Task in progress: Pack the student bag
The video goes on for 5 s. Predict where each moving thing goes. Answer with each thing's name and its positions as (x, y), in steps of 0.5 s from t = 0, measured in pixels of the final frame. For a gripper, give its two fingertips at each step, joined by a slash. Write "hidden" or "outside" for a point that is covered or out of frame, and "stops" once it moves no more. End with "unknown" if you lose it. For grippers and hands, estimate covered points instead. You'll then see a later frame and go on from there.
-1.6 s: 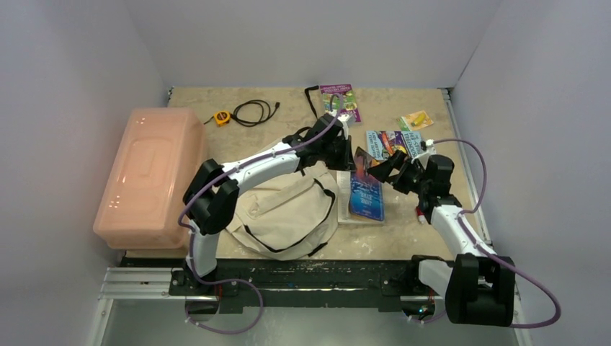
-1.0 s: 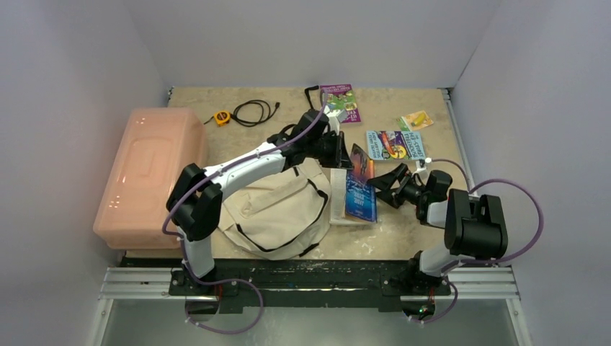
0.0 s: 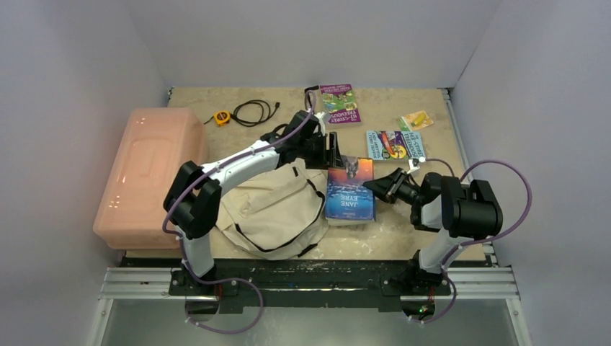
blue Jane Eyre book: (350, 190) (349, 167) (341, 149) (334, 138) (330, 135) (329, 137) (328, 149) (328, 164) (332, 170) (342, 175) (353, 179)
robot's left gripper: (329, 167)/(343, 166) (303, 138)/(324, 144) (296, 140)/(312, 140) (308, 139)/(314, 136) (309, 135)/(308, 129) (309, 132)/(308, 131) (311, 144)/(311, 143) (313, 153)/(313, 153) (305, 149)/(313, 149) (293, 208)/(310, 219) (292, 210)/(300, 217)
robot's right gripper: (363, 185)/(364, 187) (376, 147)/(379, 149) (355, 138)/(357, 141) (353, 126)/(352, 129) (349, 122)/(348, 125) (345, 124)/(344, 126) (341, 146)/(345, 146) (333, 168)/(333, 167) (339, 168)/(341, 169) (360, 174)/(366, 176) (362, 179)/(367, 180)

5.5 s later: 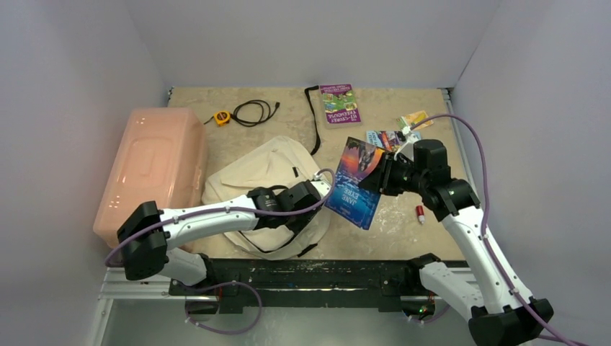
blue Jane Eyre book: (358, 183) (356, 191) (330, 212) (309, 213) (304, 196) (301, 192) (297, 193) (293, 186) (290, 182) (291, 182) hidden
beige backpack: (267, 199) (269, 196) (270, 195) (272, 194) (277, 189) (279, 187) (280, 185) (279, 179) (279, 176) (280, 178) (280, 182)
robot's left gripper: (296, 216)/(301, 221) (280, 170)/(280, 170) (282, 159)/(282, 159) (289, 178)/(289, 178) (293, 164)/(293, 164) (291, 152)/(291, 152) (285, 145)/(285, 145) (288, 153)/(288, 153) (284, 150)/(284, 150) (286, 152)/(286, 152) (300, 165)/(300, 165)
robot's right gripper: (359, 183)/(364, 183) (357, 190)/(362, 191) (331, 210)/(333, 211) (313, 211)/(316, 215) (306, 190)/(309, 195) (306, 188)/(309, 193) (299, 195)/(302, 200) (294, 171)/(296, 176) (280, 166)/(296, 179) (293, 178)/(309, 186) (290, 186)/(301, 191)

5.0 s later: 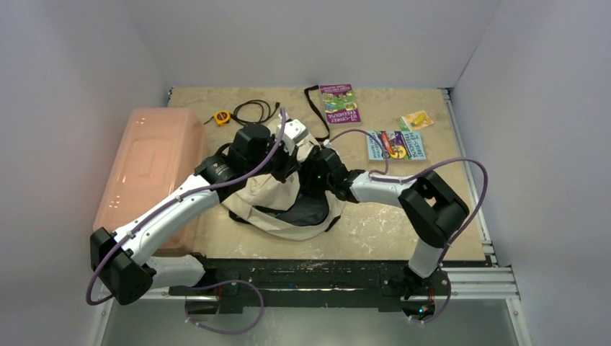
light blue Treehouse book: (396, 145) (396, 145) (396, 145) (396, 145) (396, 145) (396, 145) (396, 145) (363, 152) (348, 155) stops
robot's left gripper: (301, 165)/(301, 165) (299, 162)/(299, 162) (299, 162)/(299, 162) (296, 162)/(296, 162) (294, 161)/(294, 161) (302, 168)/(302, 168) (306, 167)/(314, 176) (305, 166)/(314, 175) (317, 159)/(329, 166) (342, 165)/(356, 164) (342, 159)/(355, 160)
robot's right gripper: (290, 186)/(300, 191) (282, 175)/(302, 183) (289, 187)/(307, 194) (283, 172)/(301, 178) (338, 161)/(361, 166) (402, 149)/(414, 170) (413, 123)/(428, 139) (385, 155)/(393, 162) (377, 143)/(394, 153) (379, 141)/(394, 152) (373, 143)/(384, 152)

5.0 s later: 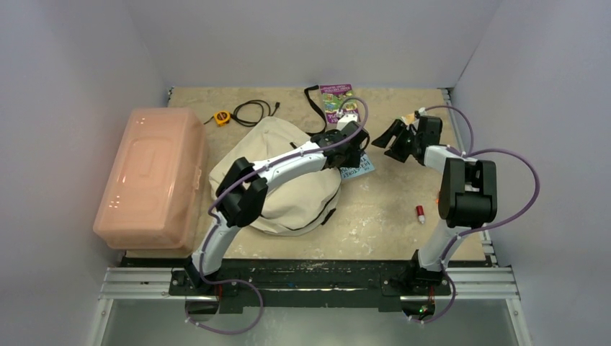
light blue Treehouse book: (347, 155) (347, 155) (347, 155) (347, 155) (347, 155) (351, 156) (356, 157) (361, 157) (361, 158) (358, 155) (356, 127)
robot's left gripper: (340, 159)/(354, 160) (327, 173)/(341, 173) (329, 154)/(347, 157) (321, 121)/(338, 122) (319, 140)/(334, 138) (333, 141)/(337, 140) (346, 138)/(350, 136) (353, 139)/(353, 139) (355, 137)/(355, 137) (345, 139)/(349, 136) (316, 125)/(335, 120)
robot's right gripper: (372, 143)/(384, 152) (369, 144)/(381, 153) (366, 144)/(381, 153) (362, 139)/(378, 149) (360, 142)/(375, 152) (358, 148)/(371, 158) (362, 151)/(375, 160) (369, 149)/(382, 162) (364, 150)/(373, 163) (367, 157)/(367, 158) (375, 119)/(377, 121)

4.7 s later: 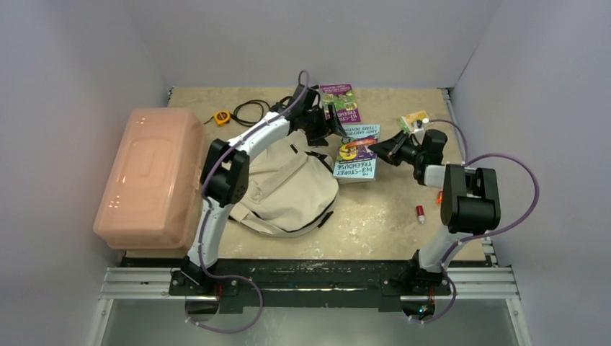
light blue Treehouse book: (357, 152) (349, 117) (327, 131) (322, 142) (319, 156) (327, 164) (371, 161) (386, 174) (378, 180) (357, 190) (326, 204)
robot's left gripper: (329, 143)/(346, 135) (307, 116)/(324, 112) (295, 135)/(311, 135) (313, 141)/(314, 140) (312, 159)/(312, 159) (279, 166)/(292, 167) (306, 202)/(324, 214) (312, 194)/(331, 210) (309, 195)/(316, 202) (293, 172)/(293, 172) (286, 167)/(286, 167)
robot's right gripper: (369, 148)/(370, 149) (359, 111)/(361, 112) (343, 123)/(343, 124) (338, 127)/(337, 128) (322, 153)/(323, 153) (323, 163)/(324, 164) (374, 161)/(378, 163) (384, 174)/(388, 176) (378, 180)/(382, 181) (354, 187)/(357, 188) (328, 207)/(329, 209)

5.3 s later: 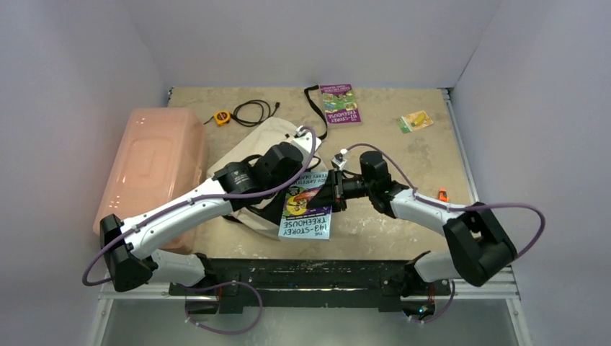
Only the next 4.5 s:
light blue Treehouse book: (307, 205) (294, 195) (281, 183) (279, 184) (277, 184) (277, 184) (277, 184) (277, 184) hidden hidden
robot's left gripper: (288, 169)/(288, 169) (290, 176)/(290, 176) (290, 173)/(290, 173) (289, 173)/(289, 173) (290, 174)/(290, 174) (290, 174)/(290, 174) (290, 174)/(290, 174) (289, 177)/(289, 177) (301, 197)/(301, 197) (310, 176)/(326, 187)
robot's right gripper: (307, 207)/(308, 209) (294, 188)/(295, 192) (267, 166)/(268, 168) (277, 174)/(289, 181) (268, 177)/(274, 181) (279, 176)/(288, 181) (286, 175)/(299, 182) (277, 184)/(281, 186) (328, 171)/(342, 172) (357, 122)/(372, 131)

